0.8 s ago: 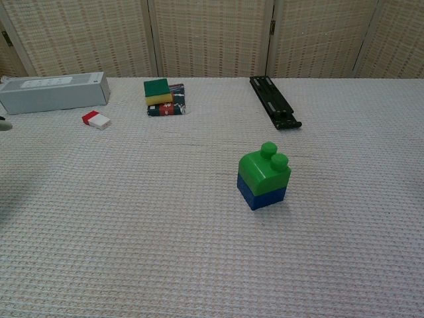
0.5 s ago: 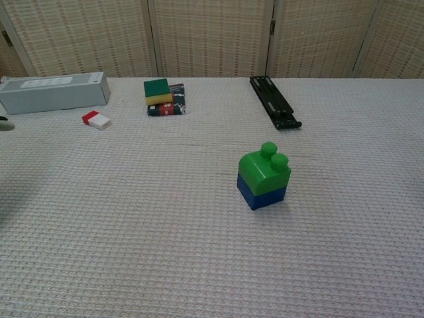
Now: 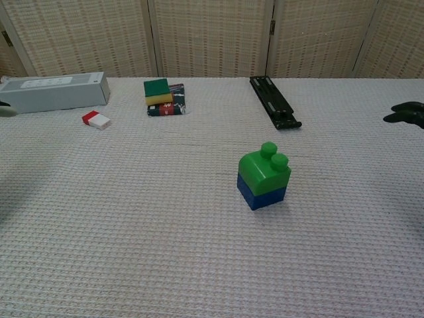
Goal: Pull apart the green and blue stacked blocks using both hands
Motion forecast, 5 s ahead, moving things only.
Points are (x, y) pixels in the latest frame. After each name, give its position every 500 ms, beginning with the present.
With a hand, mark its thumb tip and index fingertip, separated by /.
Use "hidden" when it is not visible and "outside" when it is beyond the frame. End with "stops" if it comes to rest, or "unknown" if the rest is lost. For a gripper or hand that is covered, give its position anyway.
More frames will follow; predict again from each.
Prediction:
green toy block: (264, 170) (264, 170) (264, 170) (264, 170) (264, 170) (261, 169) (255, 164) (246, 152) (220, 139) (184, 131) (157, 128)
blue toy block: (262, 187) (262, 187) (262, 187) (262, 187) (262, 187) (258, 186) (251, 180) (241, 168) (214, 156) (178, 151) (152, 149)
left robot hand: (0, 174)/(17, 113) (0, 170)/(5, 106) outside outside outside outside outside outside (25, 177)/(47, 105) (62, 184)/(94, 122) (101, 188)/(129, 136)
right robot hand: (423, 179)/(384, 119) (332, 172)/(284, 116) (282, 179)/(236, 130) (276, 185)/(234, 138) (275, 189)/(238, 150) (269, 188)/(240, 155) (261, 183)/(238, 151) (251, 171)/(229, 138) (224, 159)/(203, 123) (187, 152)/(169, 114) (159, 150)/(143, 110)

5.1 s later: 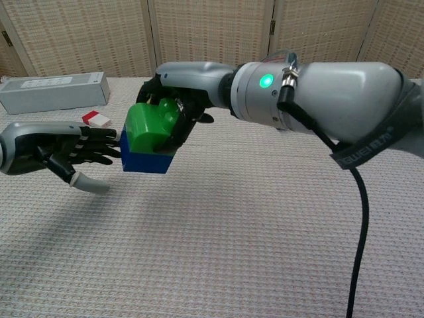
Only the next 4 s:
green toy block: (152, 128) (142, 134) (146, 133) (149, 132) (160, 107) (221, 105) (271, 137) (280, 172) (272, 193)
blue toy block: (148, 149) (138, 156) (140, 156) (134, 151) (126, 140) (84, 122) (34, 125) (20, 147) (34, 162)
left robot hand: (109, 188)/(136, 138) (131, 188)/(150, 140) (146, 182)/(147, 132) (144, 177)/(136, 126) (137, 164)/(126, 117) (95, 148)/(95, 102) (40, 150)/(53, 108) (14, 159)/(35, 111) (19, 160)/(43, 97)
right robot hand: (154, 150)/(138, 110) (144, 158)/(129, 117) (147, 156)/(132, 115) (149, 155)/(135, 113) (159, 129)/(146, 85) (221, 128)/(203, 87) (274, 159)/(250, 123) (291, 175)/(259, 136) (292, 170)/(250, 122)

